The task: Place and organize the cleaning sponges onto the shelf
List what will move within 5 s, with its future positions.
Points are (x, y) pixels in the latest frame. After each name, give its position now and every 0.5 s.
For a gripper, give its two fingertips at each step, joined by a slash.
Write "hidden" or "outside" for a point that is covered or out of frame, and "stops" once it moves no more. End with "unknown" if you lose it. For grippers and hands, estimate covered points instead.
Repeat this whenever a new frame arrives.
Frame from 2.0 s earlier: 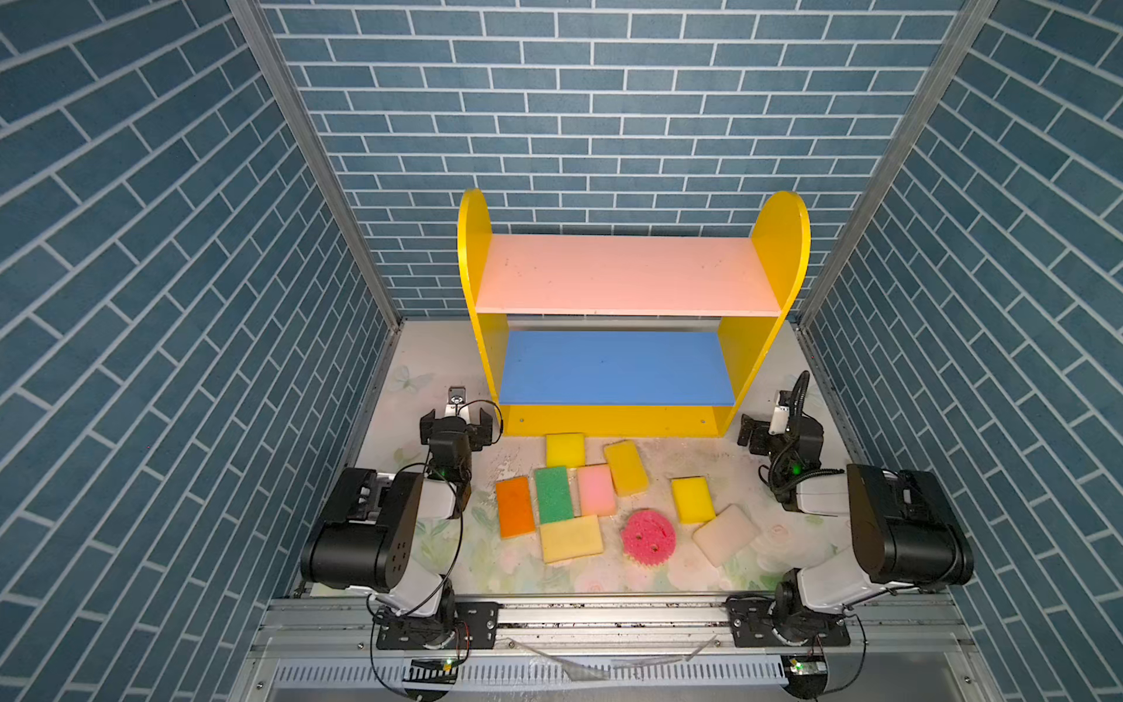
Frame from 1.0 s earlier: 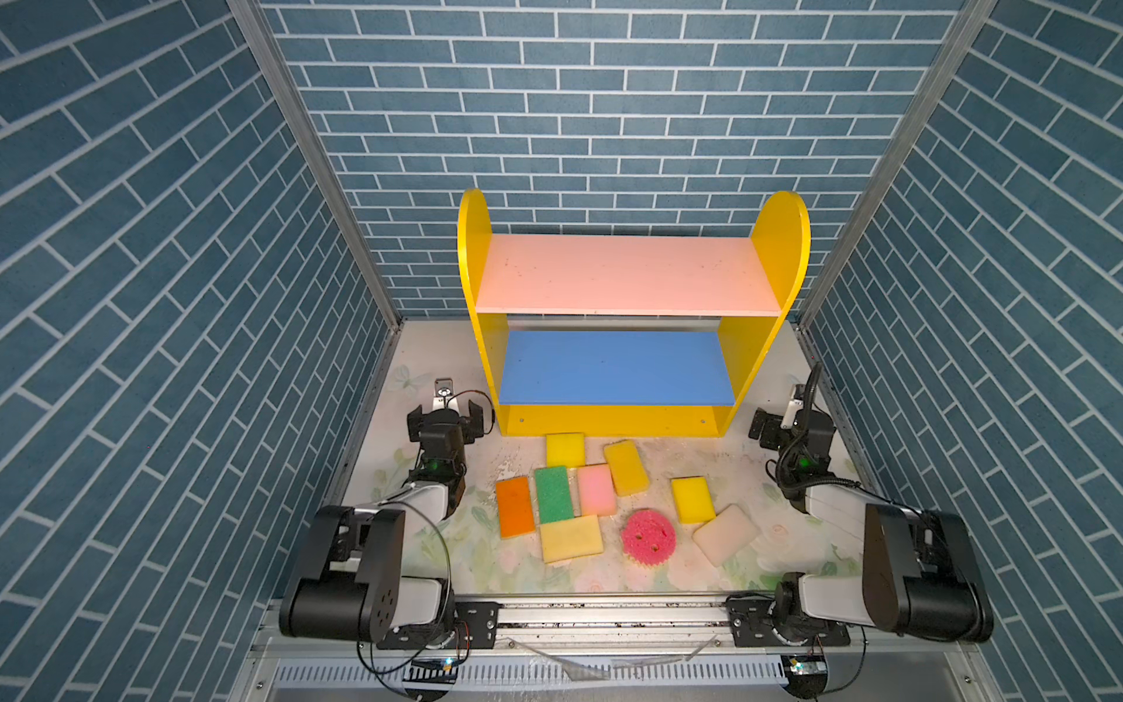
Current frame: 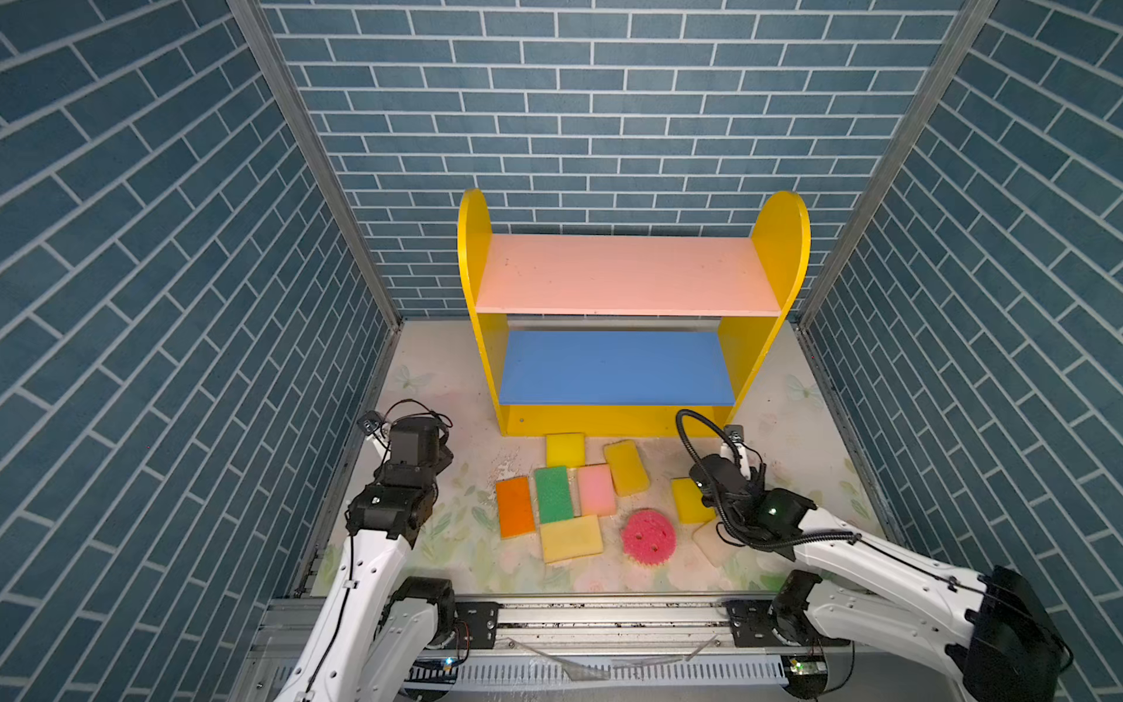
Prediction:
pink rectangular sponge: (597, 490) (597, 490) (597, 490) (599, 491) (616, 493) (619, 493) (619, 493) (619, 493) (627, 492) stops
small yellow sponge: (565, 449) (565, 449) (565, 449) (565, 449) (565, 449) (565, 449) hidden hidden (626, 449) stops
golden yellow rectangular sponge: (626, 467) (626, 467) (626, 467) hidden hidden hidden hidden hidden (669, 460) stops
robot's left gripper: (399, 463)/(428, 440) (432, 477)/(455, 459) (443, 487)/(466, 470) (448, 490)/(471, 473) (454, 482)/(476, 465) (459, 477)/(481, 461) (458, 477)/(480, 460) (458, 485)/(479, 467) stops
robot's right gripper: (722, 467)/(729, 467) (629, 471)/(634, 470) (574, 490)/(583, 486) (576, 466)/(585, 465) (613, 460)/(623, 459) (575, 456)/(585, 453) (534, 452)/(538, 451) (547, 456)/(551, 454) (595, 469)/(602, 466) (577, 472)/(599, 465) (562, 498)/(588, 495)

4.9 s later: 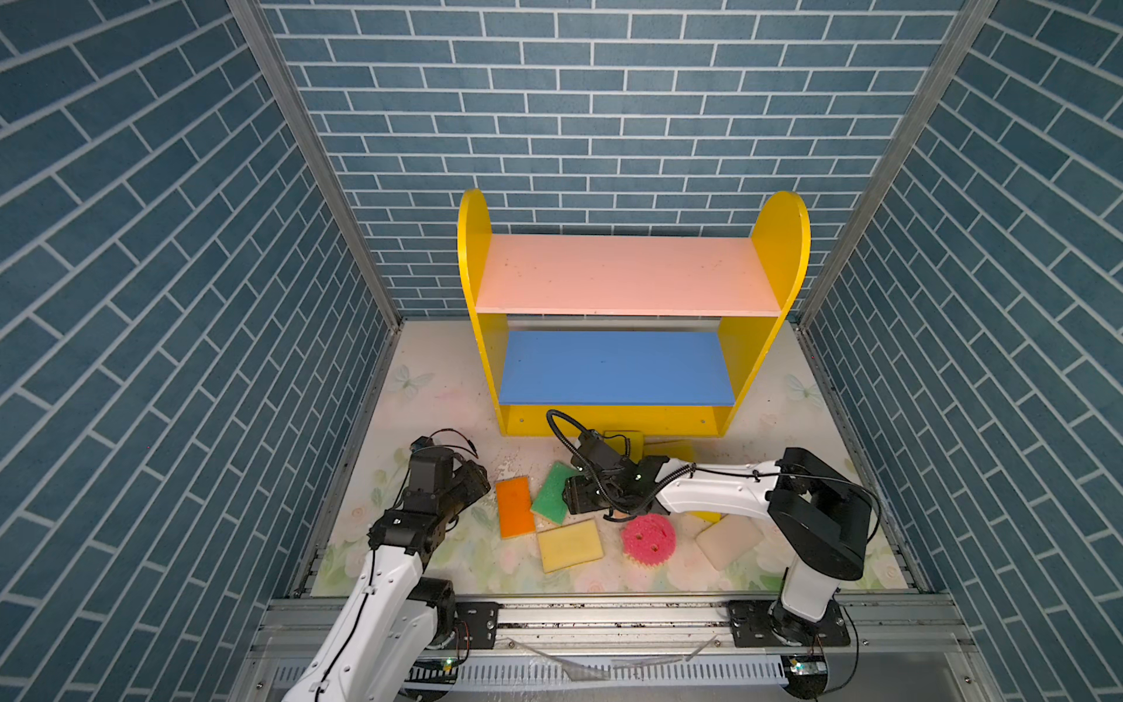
green sponge: (556, 491) (555, 479) (544, 466) (533, 453) (558, 453) (556, 444) (555, 439) (555, 439) (553, 435) (552, 429) (551, 426)
orange sponge: (514, 505) (519, 497) (513, 487) (507, 477) (498, 484) stops
robot's left gripper: (462, 485)/(485, 470) (465, 491)/(488, 475) (469, 483)/(491, 467) (471, 482)/(493, 466) (473, 484)/(496, 468) (471, 482)/(494, 467) (472, 484)/(495, 469) (480, 481)/(492, 474) (481, 481)/(494, 473) (495, 479)/(501, 476) (524, 464)/(528, 462)
robot's right gripper: (564, 496)/(590, 492) (563, 483)/(571, 483) (568, 470)/(568, 470) (545, 452)/(546, 452) (571, 449)/(571, 449) (556, 438)/(571, 436) (556, 450)/(556, 450) (556, 480)/(556, 480) (560, 464)/(561, 464) (555, 457)/(555, 457) (569, 451)/(569, 451)

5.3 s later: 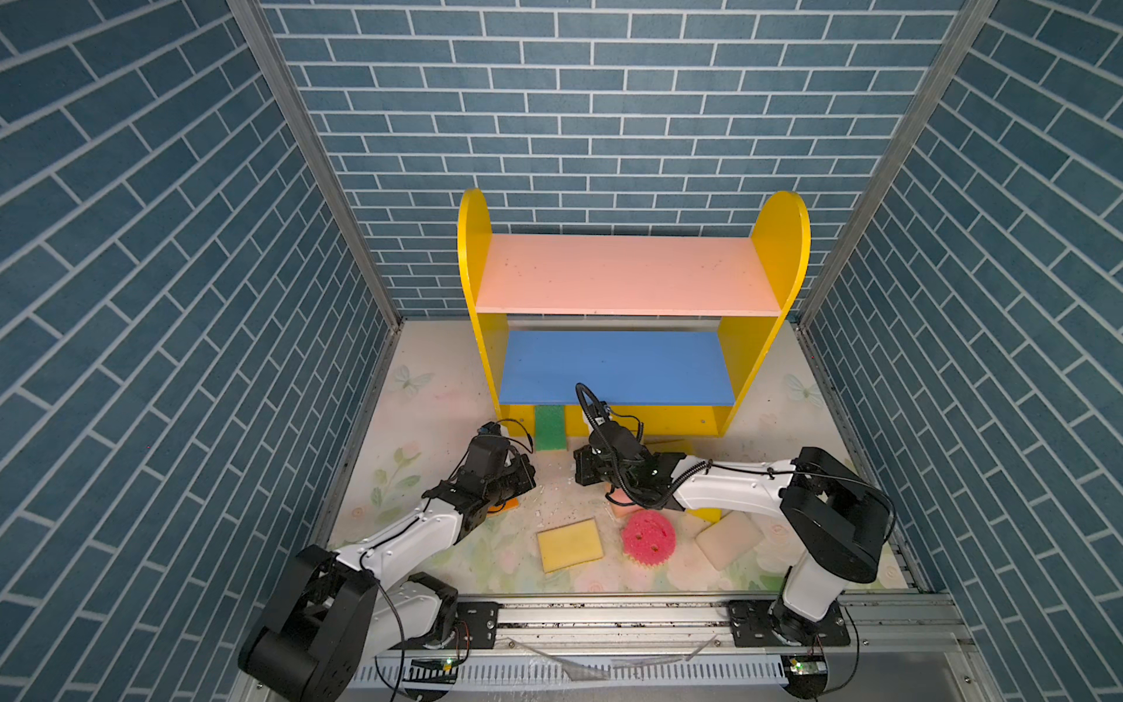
robot's left gripper: (533, 470)/(534, 469) (543, 461)/(543, 461) (554, 444)/(554, 444) (548, 432)/(549, 432) (509, 454)/(515, 452) (493, 480)/(502, 476) (482, 491)/(491, 487) (480, 494)/(491, 489) (507, 480)/(510, 479) (544, 457)/(545, 457) (550, 449)/(551, 449)
robot's right gripper: (575, 454)/(575, 454) (583, 458)/(583, 458) (590, 456)/(590, 456) (589, 463)/(589, 463) (560, 462)/(561, 462) (554, 457)/(554, 457) (543, 442)/(543, 441) (551, 441)/(552, 441) (572, 447)/(572, 447) (586, 438)/(586, 438) (593, 439)/(593, 439)

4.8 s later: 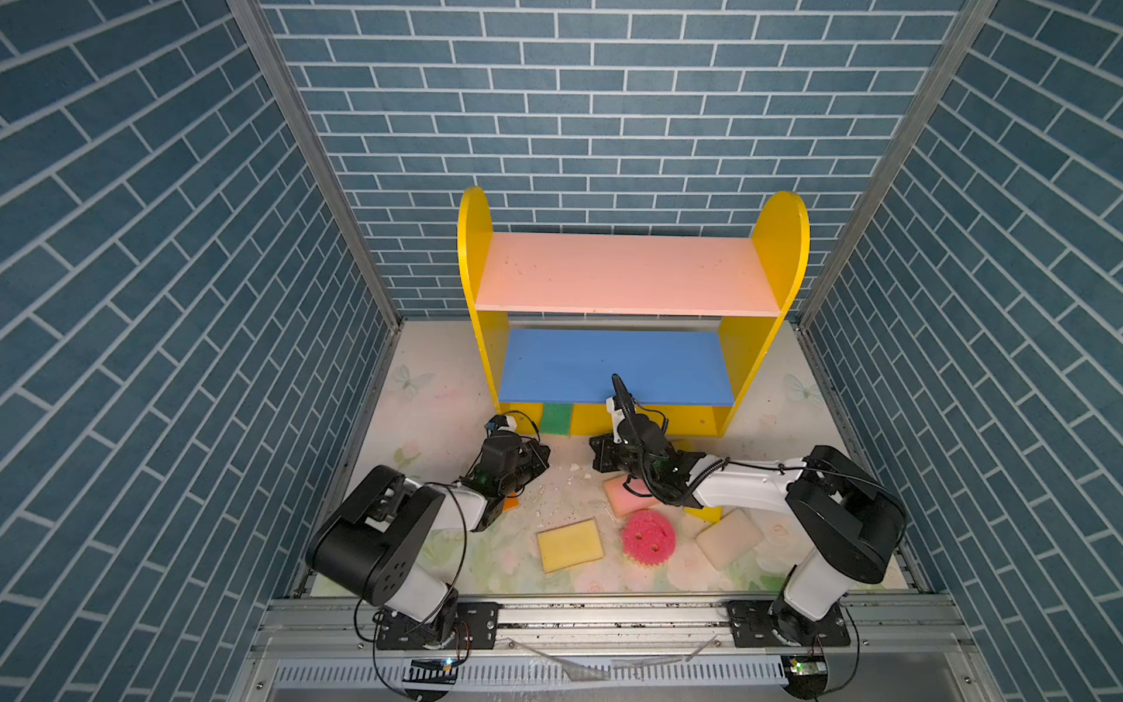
robot's left gripper: (548, 449)/(548, 448) (555, 431)/(556, 430) (555, 429)/(555, 429) (558, 429)/(559, 428) (552, 417)/(552, 417) (517, 445)/(522, 442) (521, 470)/(537, 462) (515, 470)/(533, 464) (508, 489)/(527, 482) stops
robot's right gripper: (591, 441)/(591, 441) (596, 444)/(596, 444) (597, 445)/(597, 445) (597, 445)/(597, 445) (599, 446)/(600, 446) (626, 456)/(626, 456) (640, 462)/(646, 463) (576, 502)/(595, 490) (575, 527)/(592, 515) (574, 529)/(590, 518) (576, 536)/(591, 527)

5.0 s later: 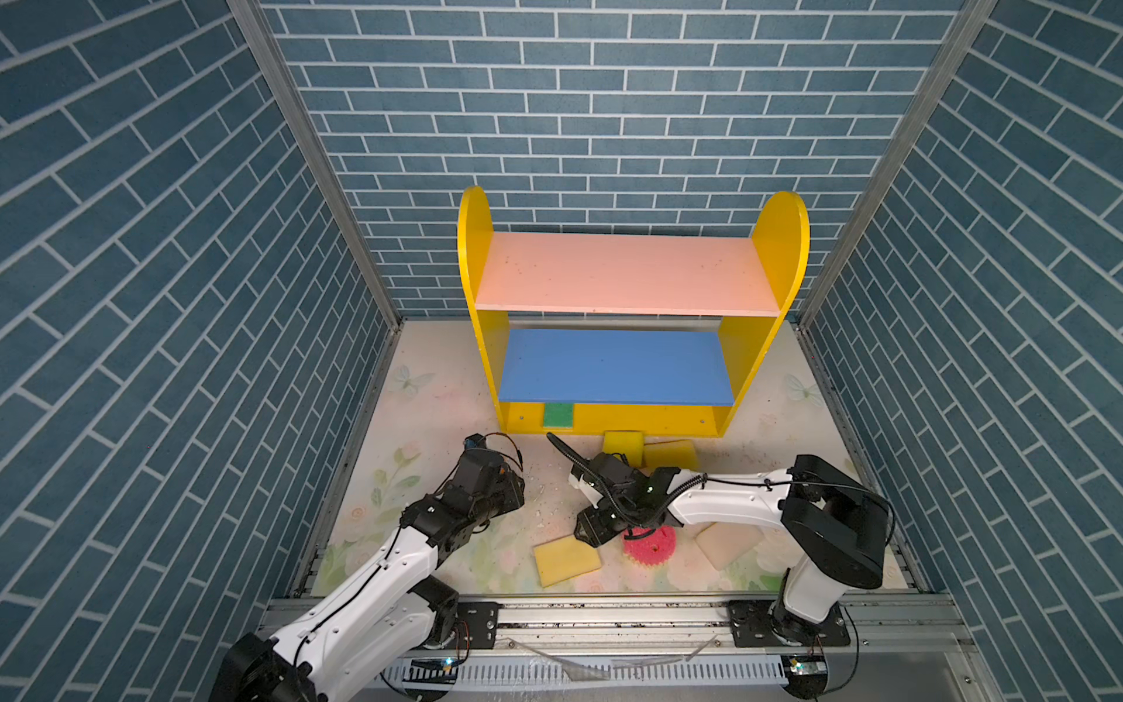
orange sponge: (500, 486) (500, 485) (500, 485) (505, 481) (508, 481) (511, 481) (522, 481) (545, 482) (569, 482) stops
small yellow sponge: (623, 448) (623, 448) (623, 448) (623, 448) (621, 448) (624, 445) (646, 448) (694, 463) (743, 478) (753, 481) (753, 481)
robot's left gripper: (504, 489)/(523, 483) (469, 495)/(502, 486) (480, 502)/(504, 493) (493, 494)/(501, 491) (496, 493)/(502, 491) (497, 494)/(504, 491) (502, 488)/(508, 486) (533, 472)/(539, 471) (559, 460)/(566, 460) (559, 460)/(568, 460) (533, 485)/(554, 484)
robot's right gripper: (576, 536)/(591, 527) (574, 511)/(591, 503) (622, 464)/(632, 462) (640, 452)/(653, 452) (631, 444)/(642, 445) (633, 449)/(636, 450) (681, 437)/(681, 437) (799, 487)/(799, 488) (765, 480)/(777, 494) (742, 465)/(759, 478) (616, 476)/(625, 474)

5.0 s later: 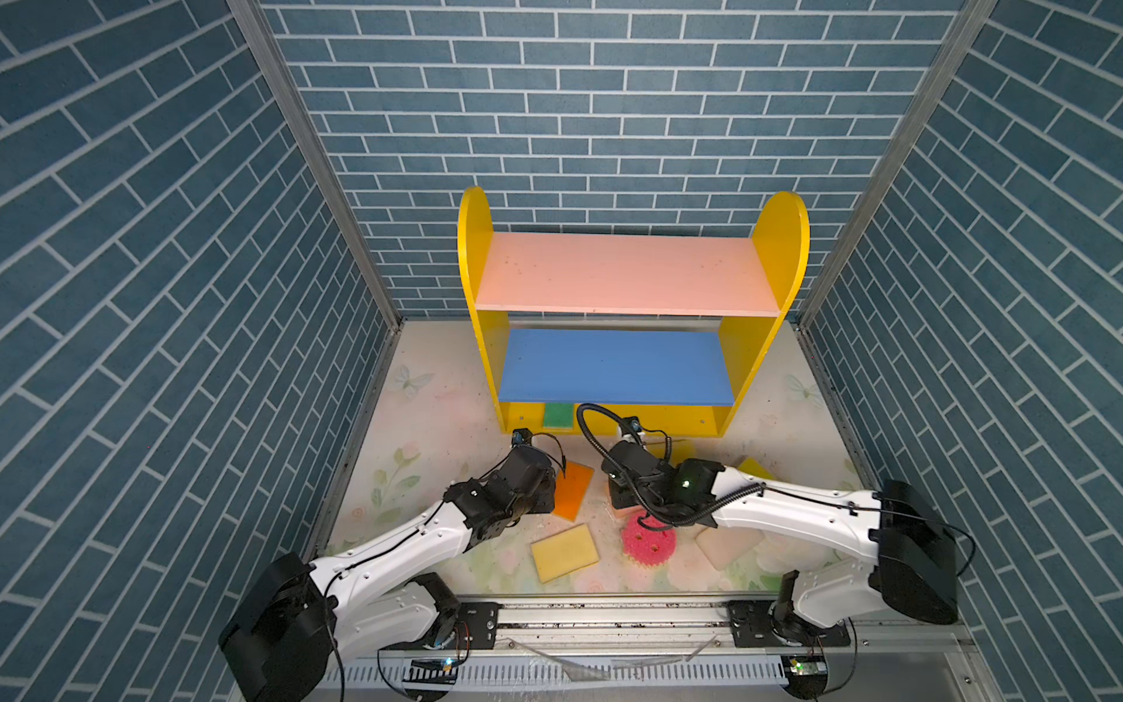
orange sponge: (570, 490) (571, 487) (572, 485) (581, 479) (593, 460) (598, 448) (595, 445) stops
pink rectangular sponge: (632, 491) (632, 491) (632, 491) (633, 493) (633, 493) (633, 488) (635, 490) (650, 497) stops
robot's left gripper: (533, 485)/(554, 484) (533, 496)/(557, 493) (551, 498)/(563, 496) (565, 487)/(570, 487) (579, 469)/(583, 468) (584, 458)/(588, 457) (580, 454)/(585, 454) stops
robot's right gripper: (616, 476)/(625, 474) (575, 492)/(584, 489) (576, 486)/(588, 485) (593, 476)/(606, 476) (602, 473)/(616, 474) (599, 459)/(612, 461) (607, 464)/(625, 471) (637, 469)/(657, 477) (625, 454)/(642, 459) (593, 461)/(606, 466) (593, 458)/(599, 460)

